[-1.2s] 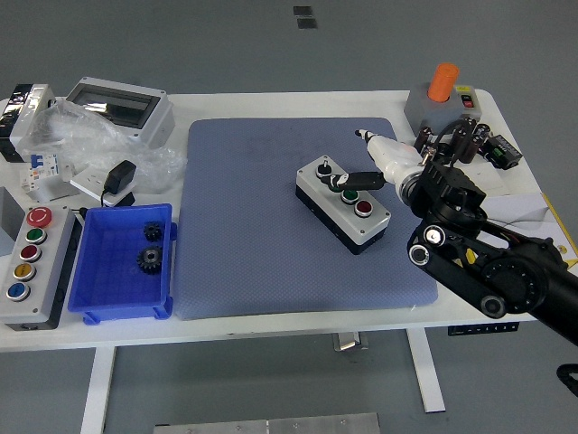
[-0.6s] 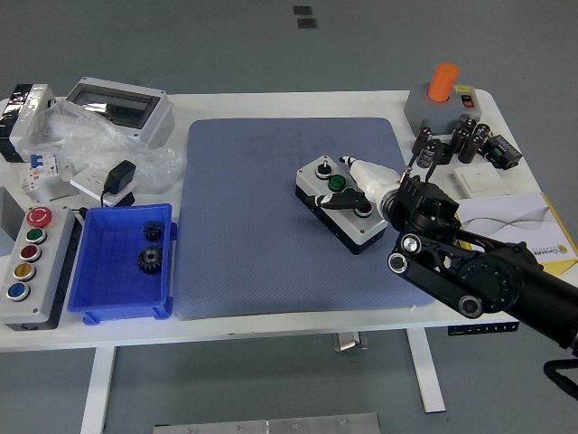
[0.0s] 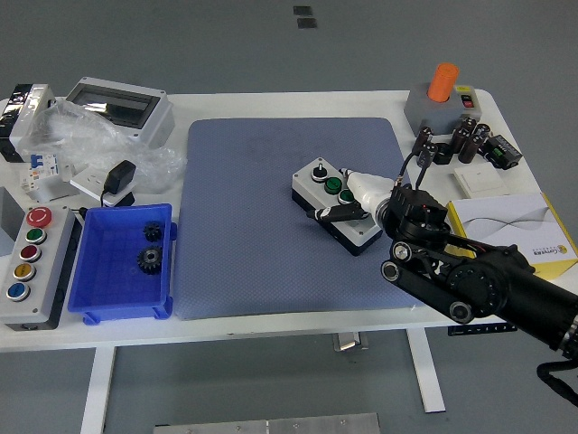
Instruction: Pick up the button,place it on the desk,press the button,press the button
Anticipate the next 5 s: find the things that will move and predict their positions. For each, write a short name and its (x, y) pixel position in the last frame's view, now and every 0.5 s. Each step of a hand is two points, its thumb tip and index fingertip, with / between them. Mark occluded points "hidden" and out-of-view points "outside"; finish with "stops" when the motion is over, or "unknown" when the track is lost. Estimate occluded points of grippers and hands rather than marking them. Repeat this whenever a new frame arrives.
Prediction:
grey button box with selector switch: (340, 206) (336, 211) (330, 215) (309, 222) (287, 228) (279, 234) (287, 237) stops
white five-fingered robot hand: (307, 214)/(340, 171) (308, 224)/(335, 174) (307, 229)/(327, 178) (288, 238)/(303, 187) (271, 249)/(276, 196) (266, 256)/(264, 203) (273, 258)/(271, 206) (279, 260)/(270, 201) (297, 250)/(283, 177) (335, 228)/(330, 154) (344, 236)/(330, 184)

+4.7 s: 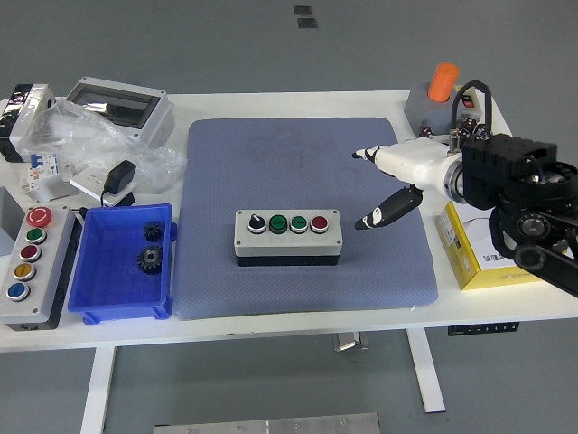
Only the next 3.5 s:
white five-fingered robot hand: (355, 226)/(352, 156) (337, 242)/(315, 203) (331, 248)/(306, 218) (341, 249)/(318, 219) (337, 234)/(315, 201) (311, 138)/(298, 87) (336, 87)/(333, 63) (355, 119)/(354, 107)

